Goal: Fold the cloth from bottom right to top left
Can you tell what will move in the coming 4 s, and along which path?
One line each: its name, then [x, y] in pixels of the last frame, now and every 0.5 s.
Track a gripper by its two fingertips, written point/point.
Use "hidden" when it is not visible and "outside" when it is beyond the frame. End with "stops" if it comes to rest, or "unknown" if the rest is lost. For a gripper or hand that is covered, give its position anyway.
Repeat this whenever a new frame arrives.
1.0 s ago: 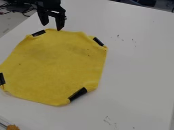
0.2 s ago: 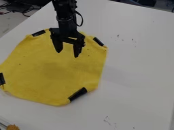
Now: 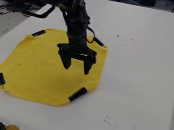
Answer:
yellow cloth with black taped corners: [54, 66] [54, 66] [54, 66] [52, 64] [51, 62] [50, 60] [49, 58] stops
black robot gripper: [67, 69]/[86, 74] [65, 93]/[87, 98] [67, 97]/[88, 101] [73, 92]/[80, 93] [78, 73]/[83, 74] [68, 55]/[72, 56] [54, 46]/[60, 47] [51, 43]/[60, 47] [52, 33]/[66, 39]

